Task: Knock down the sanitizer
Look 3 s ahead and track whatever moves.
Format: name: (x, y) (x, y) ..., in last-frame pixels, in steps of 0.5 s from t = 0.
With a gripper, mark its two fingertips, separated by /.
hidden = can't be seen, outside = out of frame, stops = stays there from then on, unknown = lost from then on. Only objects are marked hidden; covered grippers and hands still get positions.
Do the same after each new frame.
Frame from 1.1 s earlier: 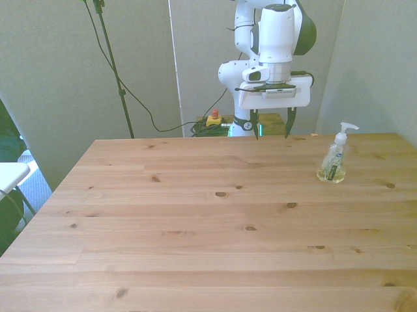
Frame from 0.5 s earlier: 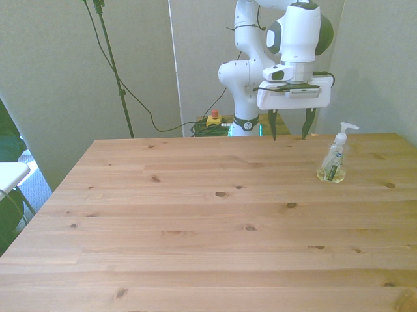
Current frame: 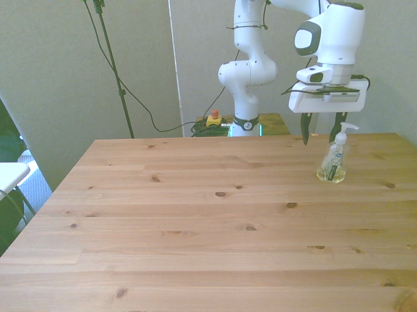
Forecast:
clear sanitizer pump bottle: (334, 160) (335, 162) (335, 164) (334, 178) (332, 203) stops
robot gripper: (306, 145)/(331, 145) (318, 150)/(334, 150) (330, 155)/(338, 155) (336, 164)/(339, 164) (332, 177)/(335, 177) (328, 178)/(333, 178) (321, 166)/(334, 167)

